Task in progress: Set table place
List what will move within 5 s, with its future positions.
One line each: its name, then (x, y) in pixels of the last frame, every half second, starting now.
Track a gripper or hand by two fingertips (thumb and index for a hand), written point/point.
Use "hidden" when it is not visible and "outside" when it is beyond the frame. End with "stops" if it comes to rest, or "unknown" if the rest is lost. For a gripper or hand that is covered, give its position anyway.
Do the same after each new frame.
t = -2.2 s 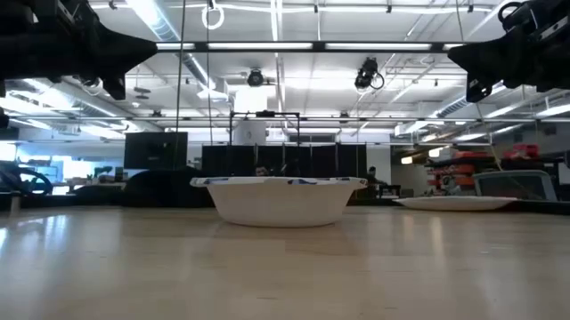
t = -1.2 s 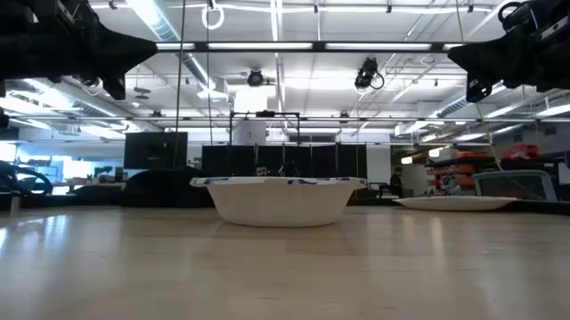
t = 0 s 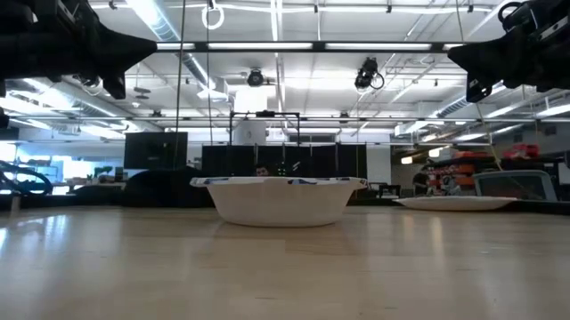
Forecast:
hand on the left: outside outside outside (167, 133)/(170, 138) (194, 151)/(198, 155) (235, 150)/(239, 156) (280, 145)/(282, 152) (307, 162)/(305, 170) (342, 174)/(337, 179) (326, 172)/(321, 178) outside
hand on the right: outside outside outside outside outside outside outside (378, 196)/(385, 199) (429, 167)/(433, 176) (342, 112)/(345, 122) (281, 135)/(279, 145)
robot's left gripper: (157, 49)/(157, 49) (162, 79)/(162, 79) (162, 79)/(162, 79) (162, 80)/(162, 79) (159, 68)/(159, 68) (135, 58)/(135, 58) (40, 32)/(40, 32) outside outside outside outside

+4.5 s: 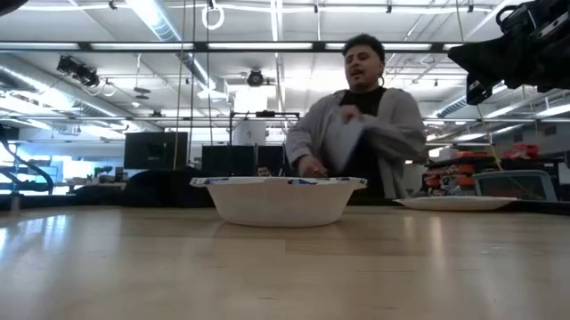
hand on the left: (326, 172)/(321, 178) outside outside outside outside (239, 175)/(232, 179) outside outside outside outside outside
hand on the right: (342, 112)/(345, 122) (281, 135)/(279, 145) (279, 151)/(275, 158) outside outside outside outside outside outside outside outside

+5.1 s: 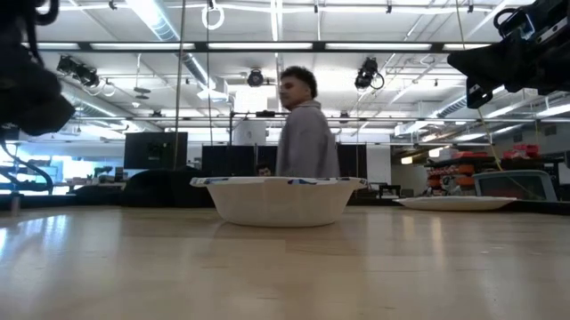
wooden spoon: hidden (43, 181) (116, 200) (139, 211) (142, 213) stops
robot's left gripper: outside (45, 185)/(46, 185) (145, 196)/(146, 196) (159, 216)/(160, 216) (158, 217)/(163, 216) (158, 218)/(167, 215) (158, 213)/(177, 207) (171, 188)/(185, 181) (184, 130)/(193, 119) (186, 92)/(189, 80) (189, 76)/(190, 67)
robot's right gripper: (448, 61)/(447, 61) (448, 61)/(447, 62) (447, 62)/(447, 63) (447, 65)/(446, 66) (447, 65)/(446, 66) (447, 65)/(446, 66) (448, 59)/(447, 60) (463, 35)/(463, 35) (414, 33)/(413, 34) (367, 48)/(367, 49) (333, 86)/(335, 92)

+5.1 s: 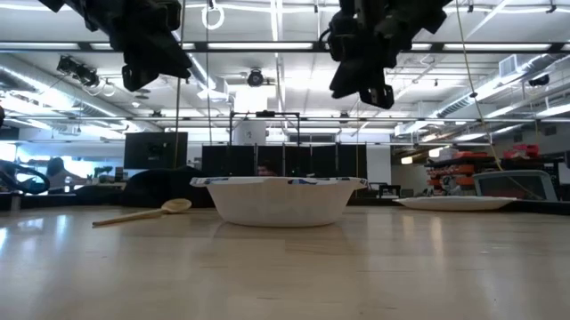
paper bowl with blue pattern: (280, 201) (280, 201) (280, 201) (280, 201) (270, 200) (282, 185) (299, 167) (324, 178) (330, 188) stops
robot's right gripper: (330, 91)/(333, 98) (326, 147)/(335, 159) (318, 173)/(328, 186) (314, 175)/(323, 188) (309, 184)/(318, 196) (308, 189)/(309, 189) (320, 129)/(320, 129) (359, 160)/(359, 160) (363, 174)/(364, 174) (362, 174)/(366, 176) (366, 163)/(376, 168)

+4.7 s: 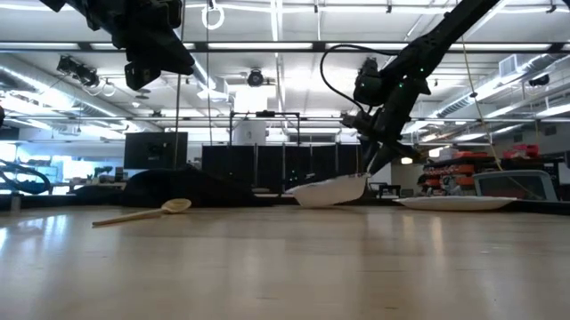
white scalloped plate: (455, 204) (455, 204) (455, 204) (455, 204) (455, 204) (455, 204) (455, 202) (455, 199) (456, 199) (456, 190) (457, 176)
robot's right gripper: (360, 173)/(368, 176) (375, 137)/(384, 142) (417, 88)/(422, 94) (436, 134)/(442, 136) (434, 179)/(439, 179) (445, 203)/(449, 201) (442, 209)/(445, 206) (439, 208)/(440, 207) (439, 206)/(439, 205) (443, 179)/(443, 179) (448, 150)/(448, 150)

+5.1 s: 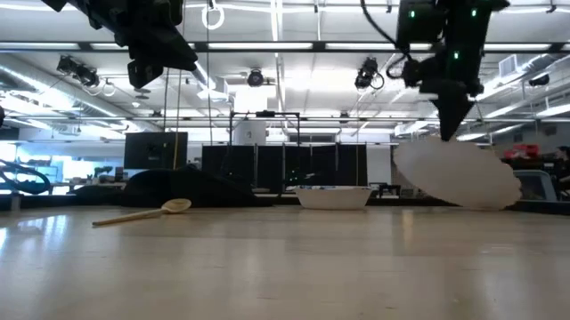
white scalloped plate: (457, 173) (424, 148) (391, 123) (346, 146) (297, 181) (297, 189) (297, 193) (297, 206) stops
robot's right gripper: (446, 139)/(446, 139) (424, 78)/(424, 78) (410, 47)/(410, 47) (359, 81)/(359, 81) (321, 161)/(321, 161) (315, 175)/(316, 174) (313, 179)/(313, 179) (311, 180)/(313, 179) (298, 91)/(302, 95) (325, 98)/(331, 101) (336, 146)/(341, 147)

